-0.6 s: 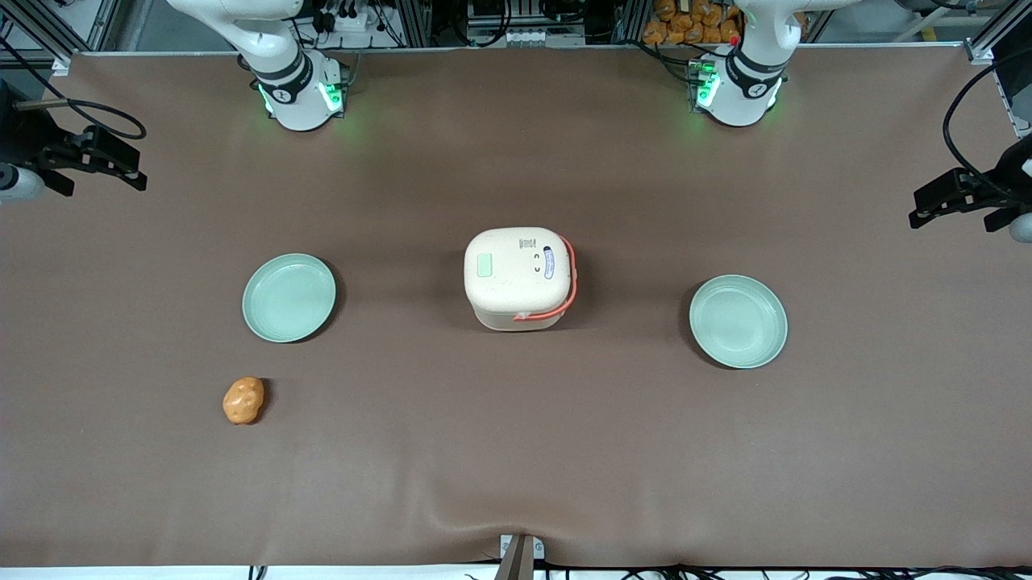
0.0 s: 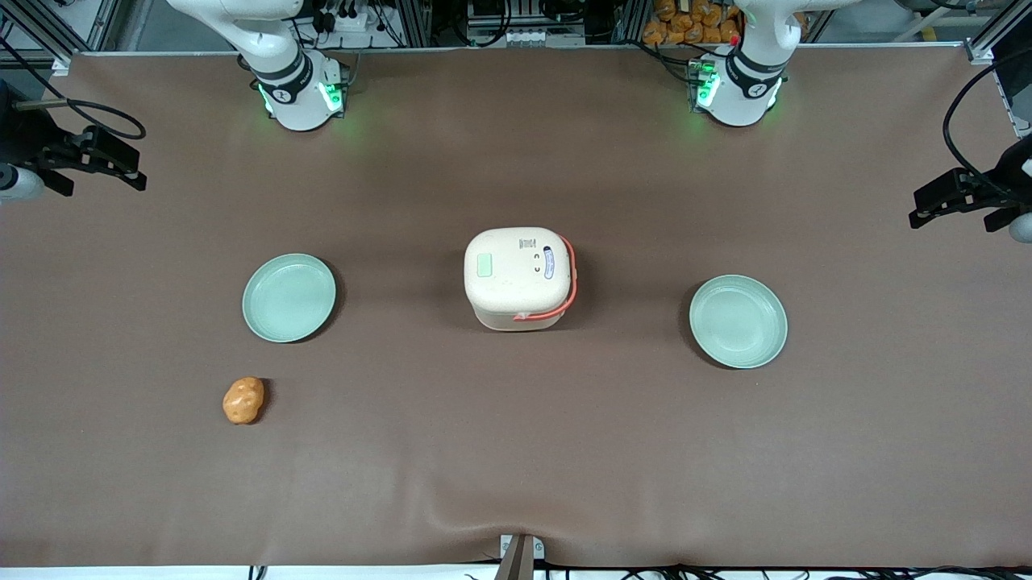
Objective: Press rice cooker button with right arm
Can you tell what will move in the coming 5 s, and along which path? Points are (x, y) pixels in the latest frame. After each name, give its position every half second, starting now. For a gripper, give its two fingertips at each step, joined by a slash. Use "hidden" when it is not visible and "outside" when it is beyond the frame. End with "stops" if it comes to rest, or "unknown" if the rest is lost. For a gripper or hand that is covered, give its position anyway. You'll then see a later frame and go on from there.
gripper: (75, 190)/(142, 185) (75, 190)/(142, 185) (109, 193)/(177, 181) (193, 201)/(260, 188) (344, 222)/(401, 217) (442, 248)/(455, 247) (472, 261)/(473, 261) (486, 263)/(486, 263) stops

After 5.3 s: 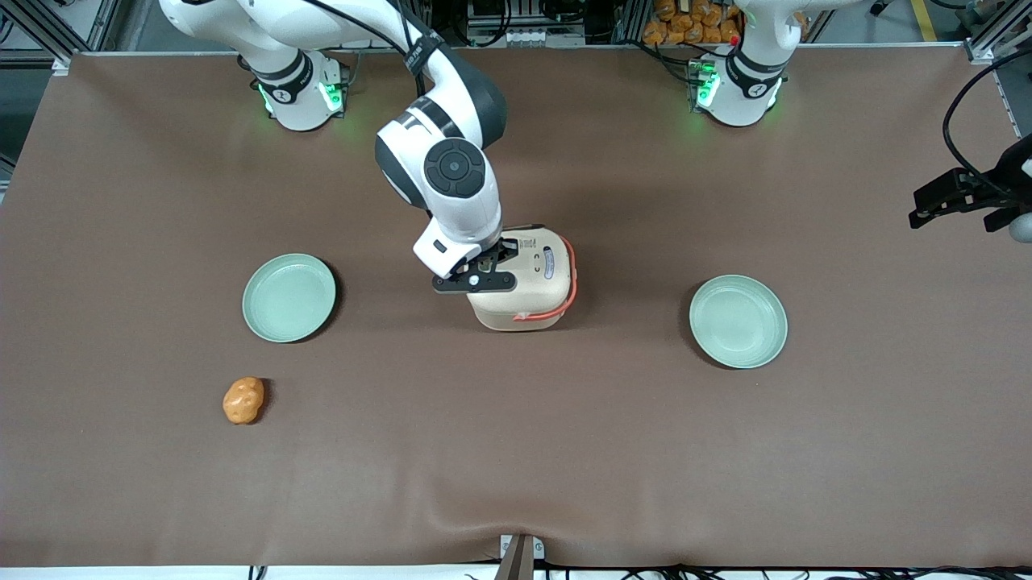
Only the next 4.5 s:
gripper: (484, 266)/(485, 266) (485, 267)/(486, 267) (484, 269)/(484, 269) (474, 265)/(478, 265) (395, 235)/(443, 234) (306, 197)/(373, 195) (168, 178)/(239, 174) (71, 166)/(145, 158) (67, 165)/(138, 159) (77, 175)/(145, 169)

